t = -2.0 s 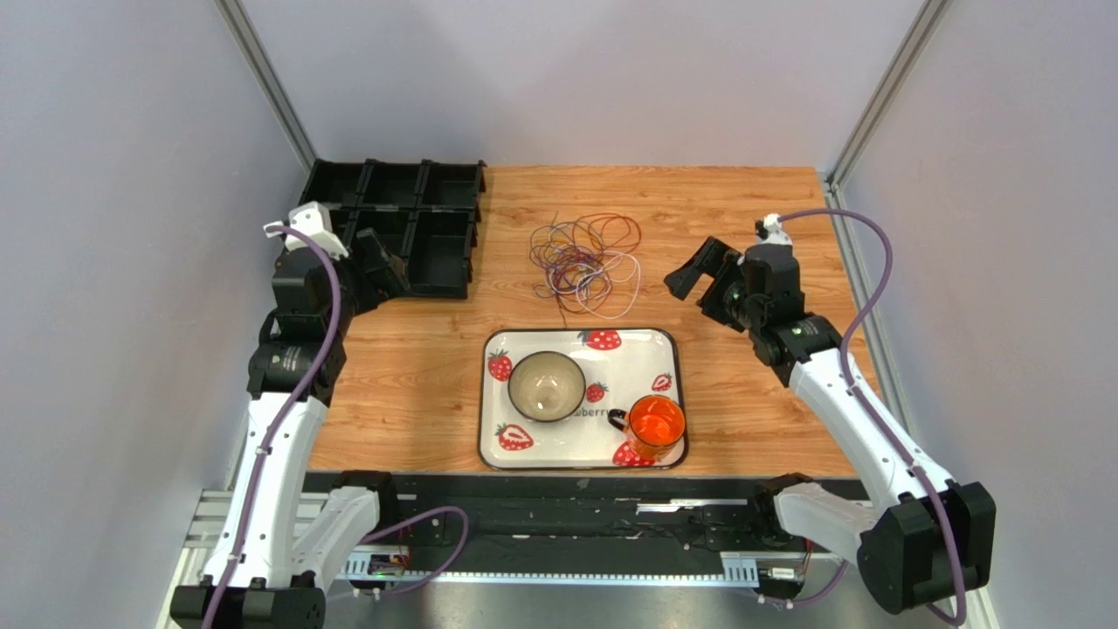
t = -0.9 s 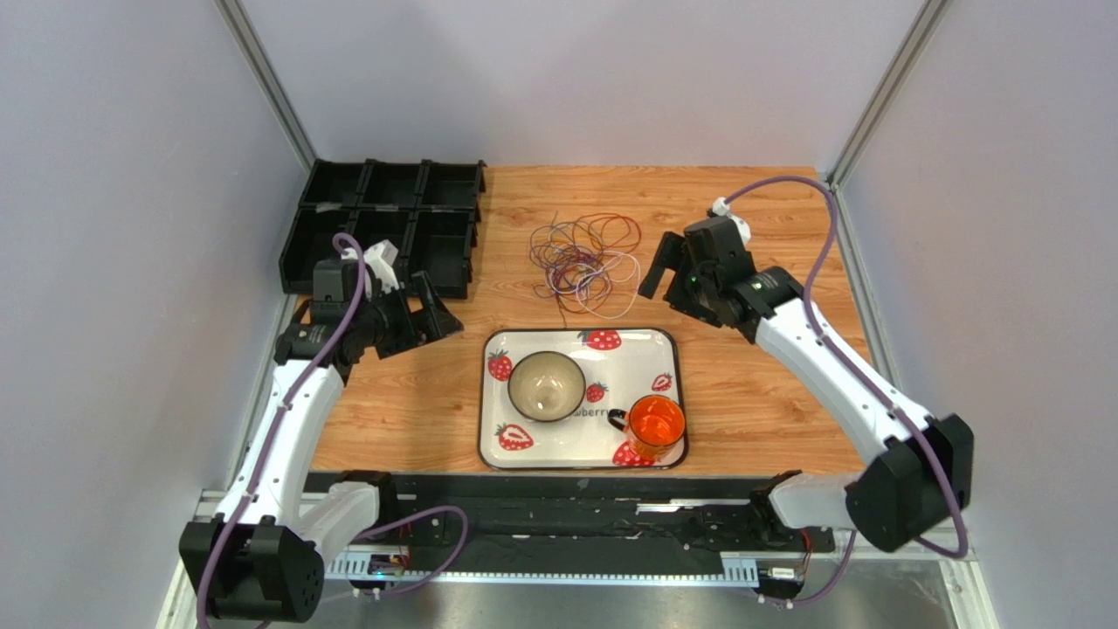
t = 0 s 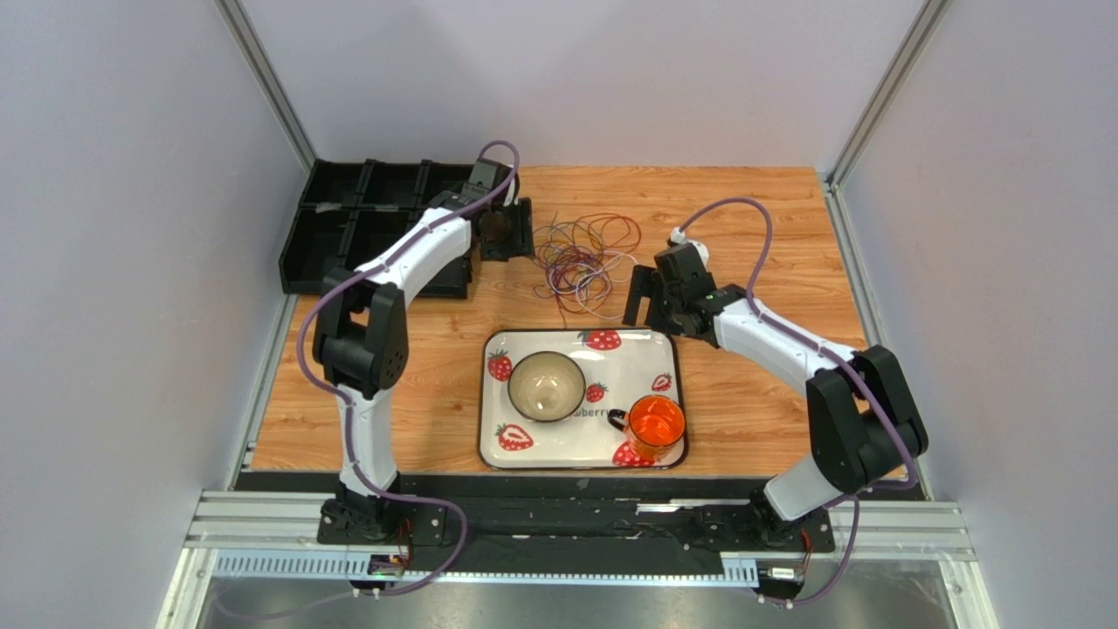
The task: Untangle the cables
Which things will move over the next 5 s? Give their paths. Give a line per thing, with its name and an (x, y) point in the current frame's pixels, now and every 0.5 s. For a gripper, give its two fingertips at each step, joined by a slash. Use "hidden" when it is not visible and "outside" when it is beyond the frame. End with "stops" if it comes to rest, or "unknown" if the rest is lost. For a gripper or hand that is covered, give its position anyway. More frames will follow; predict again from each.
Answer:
blue cable: (573, 264) (573, 264) (573, 264) (576, 249) (582, 204) (575, 261) (577, 258) (585, 226) (589, 217) stops
robot's left gripper: (510, 259)/(535, 256) (518, 257)/(538, 255) (534, 255)/(536, 255) (543, 216)/(543, 216) (552, 109)/(552, 109) (565, 239)/(565, 239) (567, 233)/(567, 233) (571, 171)/(571, 171) (584, 154)/(584, 154) stops
robot's right gripper: (626, 317)/(671, 326) (629, 327)/(673, 334) (628, 325)/(671, 333) (627, 330)/(670, 337) (627, 330)/(670, 337) (627, 330)/(669, 337) (623, 328)/(665, 334) (615, 321)/(656, 325) (605, 323)/(643, 325) (568, 302)/(602, 304) (558, 304)/(583, 303)

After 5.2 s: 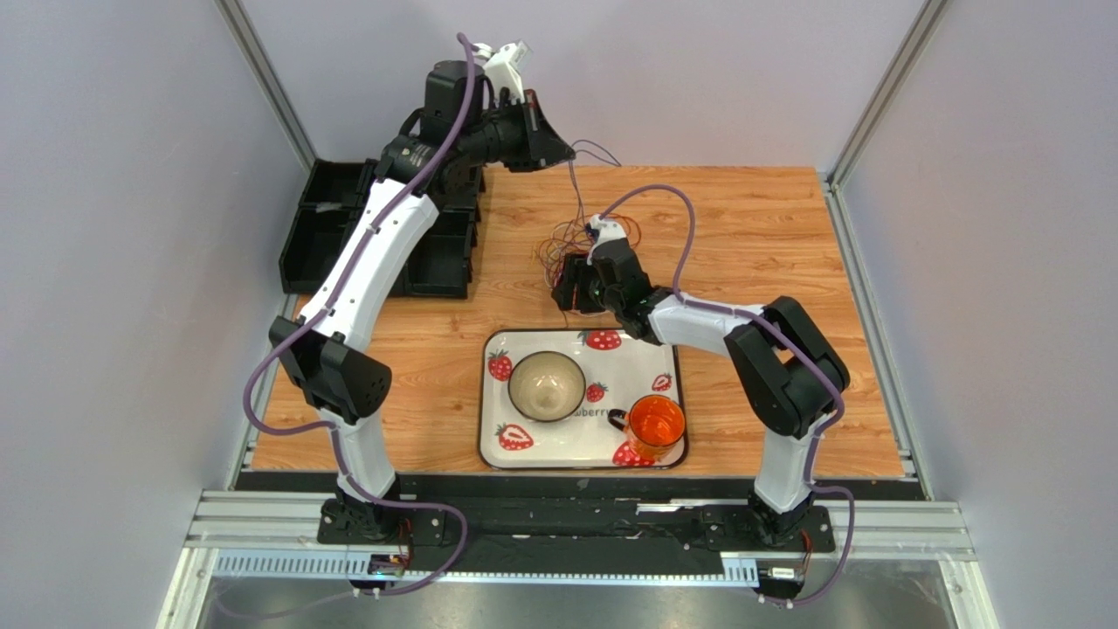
blue cable: (583, 210) (577, 191) (533, 145) (456, 110) (440, 135) (393, 111) (349, 101) (347, 136) (356, 126) (382, 82) (401, 82)
robot's left gripper: (575, 153)/(575, 153) (570, 148)/(570, 148) (487, 44)/(487, 44) (400, 38)/(400, 38) (400, 85)/(400, 85) (340, 49)/(340, 49) (286, 33)/(286, 33) (308, 64)/(308, 64) (315, 74)/(315, 74) outside (327, 5)/(327, 5)
robot's right gripper: (554, 294)/(578, 293) (564, 289)/(564, 289) (578, 288)/(578, 288) (580, 274)/(601, 274) (642, 300)/(668, 302) (662, 329)/(684, 331) stops

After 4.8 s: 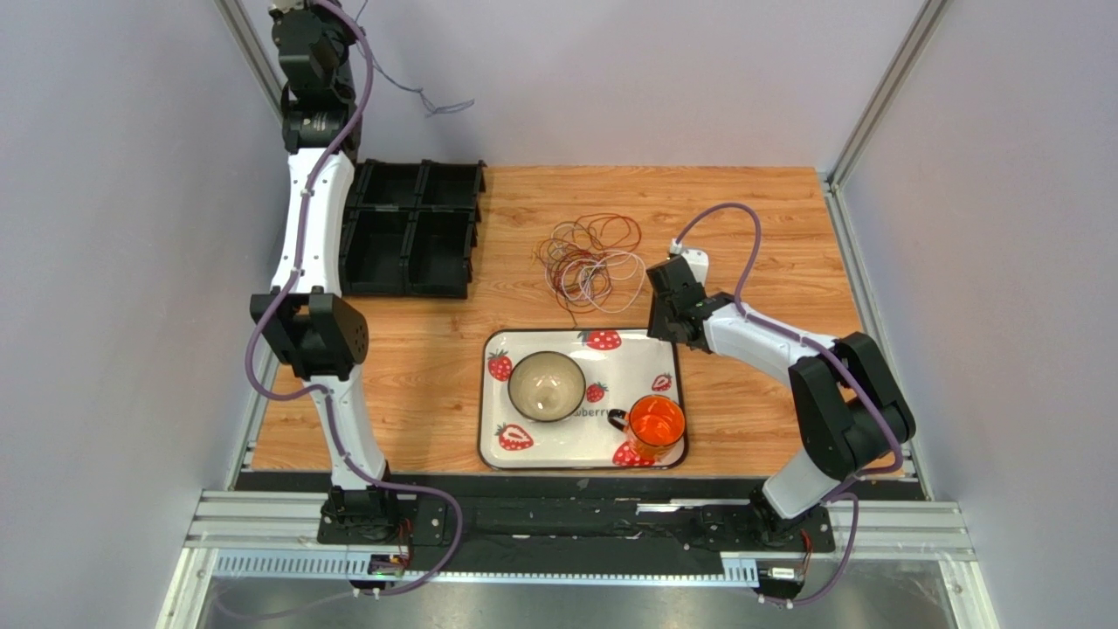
blue cable: (407, 63) (388, 124) (395, 133) (403, 141) (387, 170) stops
robot's left gripper: outside (347, 71)/(347, 71) (386, 79)/(386, 79) (387, 92)/(387, 92) (358, 142)/(358, 142) (399, 160)/(399, 160) (377, 186)/(410, 179) (369, 110)/(410, 96) (450, 232)/(482, 221) (517, 268)/(543, 268) (532, 271)/(549, 271)

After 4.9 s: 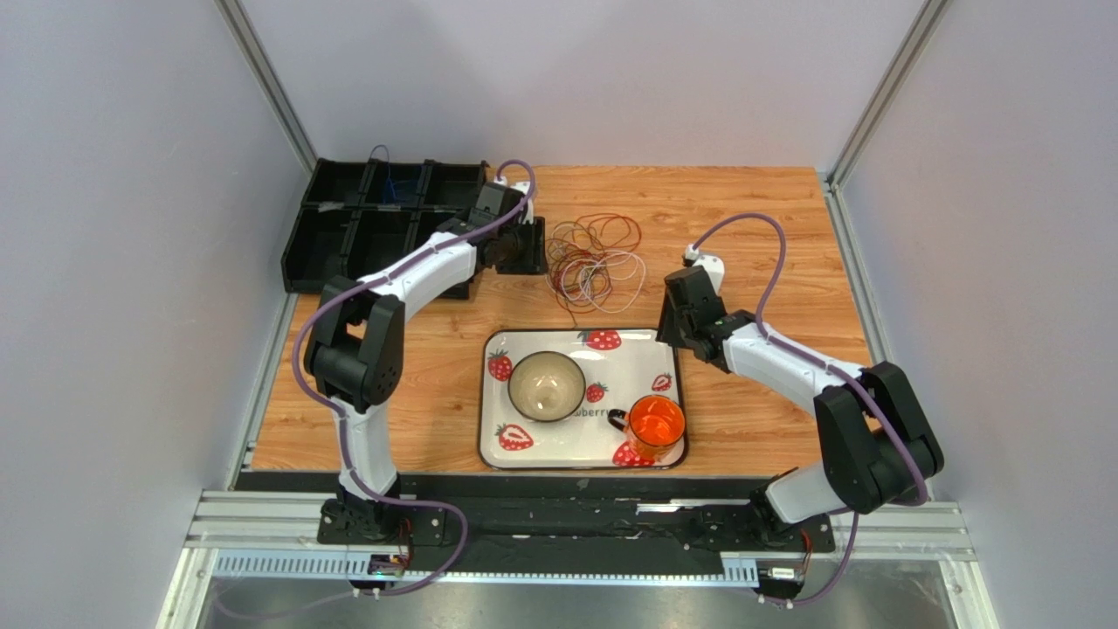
brown cable: (580, 264) (580, 264) (580, 264) (580, 264) (580, 265) (575, 267) (575, 267) (575, 267) (576, 267) (584, 267) (571, 217)
robot's left gripper: (529, 270)/(548, 271) (541, 275)/(555, 276) (548, 275)/(559, 275) (554, 279)/(554, 279) (557, 277)/(557, 277) (541, 275)/(541, 275) (538, 268)/(538, 268) (540, 269)/(540, 269) (544, 268)/(544, 268) (548, 265)/(548, 265) (517, 149)/(517, 149)
robot's right gripper: (664, 330)/(681, 333) (661, 331)/(678, 333) (662, 330)/(678, 332) (662, 330)/(678, 332) (618, 271)/(642, 274) (570, 279)/(591, 281) (557, 281)/(578, 283) (546, 273)/(563, 275) (556, 278)/(557, 278) (581, 273)/(582, 273) (624, 245)/(624, 245)

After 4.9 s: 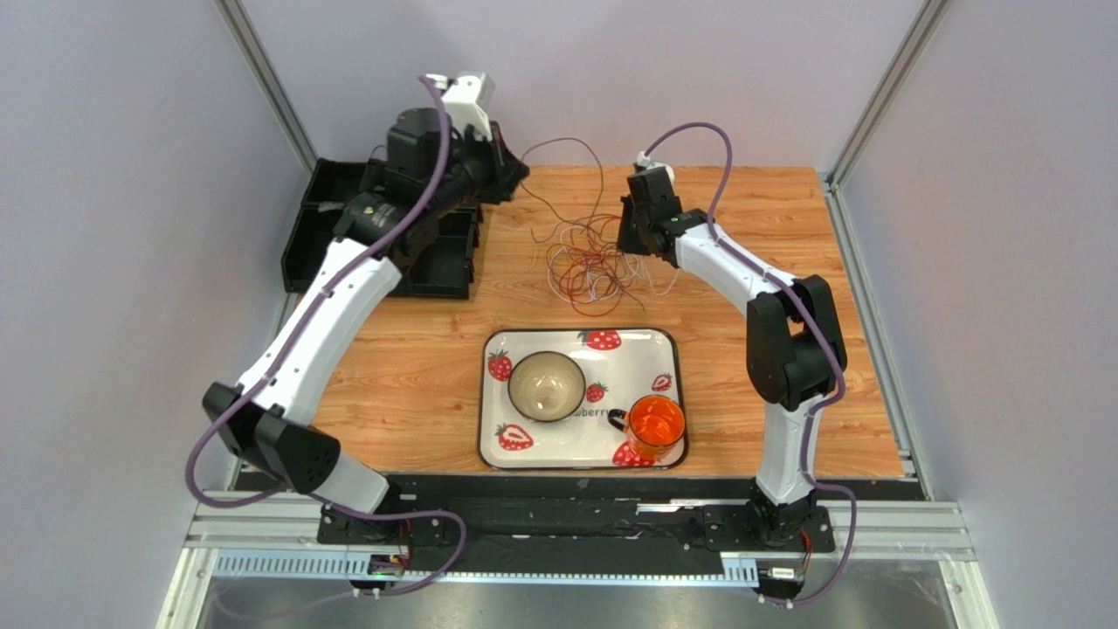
brown cable: (573, 218) (566, 213) (580, 261) (590, 271) (592, 273) (592, 273) (591, 258) (588, 235) (584, 238) (570, 250) (559, 243)
robot's left gripper: (528, 170)/(528, 170) (517, 158)/(517, 158) (534, 236)/(534, 236) (560, 276)/(560, 276) (559, 274)/(559, 274) (558, 275)/(558, 275) (556, 273)/(556, 273) (554, 239)/(554, 239) (564, 246)/(564, 246) (579, 255)/(579, 255) (577, 259)/(577, 259)
robot's right gripper: (623, 244)/(623, 244) (610, 246)/(636, 250) (642, 262)/(670, 268) (645, 308)/(671, 314) (629, 302)/(650, 305) (629, 299)/(642, 301) (631, 289)/(631, 289) (607, 201)/(607, 201) (588, 213)/(588, 213) (581, 226)/(581, 226) (573, 227)/(573, 227)

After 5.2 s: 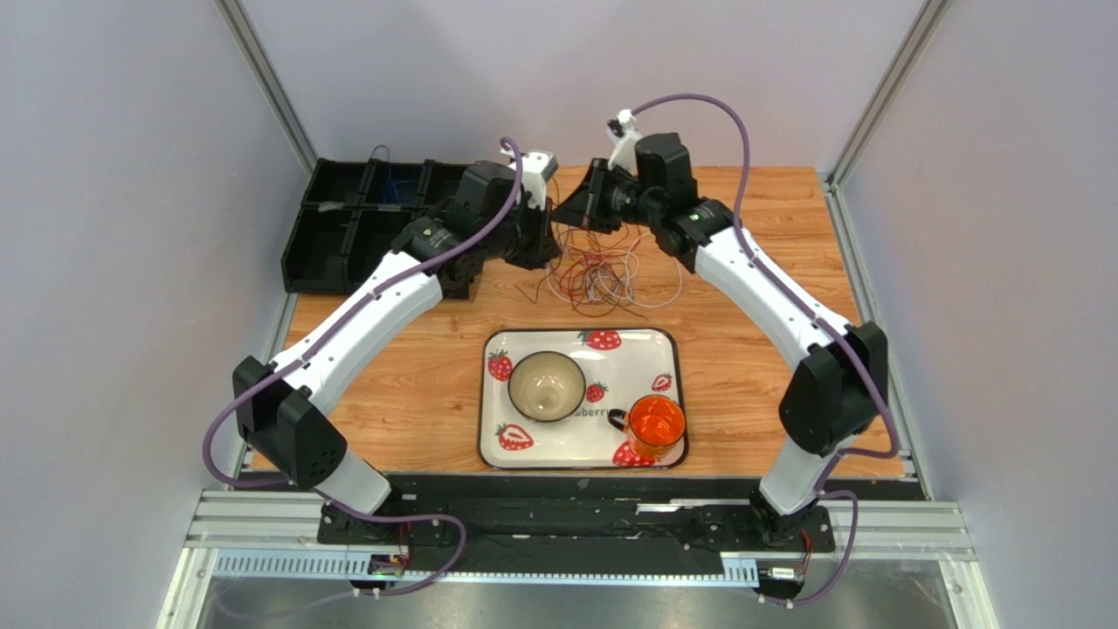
brown cable: (556, 238) (512, 231) (481, 227) (443, 227) (440, 235) (440, 236) (440, 240) (439, 243) (437, 250) stops
robot's left gripper: (558, 251)/(558, 251) (496, 226)/(496, 226) (460, 220)/(460, 220) (431, 212)/(431, 212) (429, 220)/(429, 220) (444, 219)/(444, 219) (444, 224)/(444, 224) (437, 213)/(450, 210) (423, 237)/(446, 233) (423, 270)/(445, 269) (428, 275)/(438, 275)
robot's right gripper: (551, 216)/(551, 216) (488, 192)/(488, 192) (447, 188)/(447, 188) (428, 181)/(428, 181) (433, 196)/(433, 196) (441, 200)/(442, 200) (455, 222)/(472, 221) (511, 205)/(530, 203) (586, 286)/(604, 284) (613, 327)/(632, 324) (624, 336)/(637, 334)

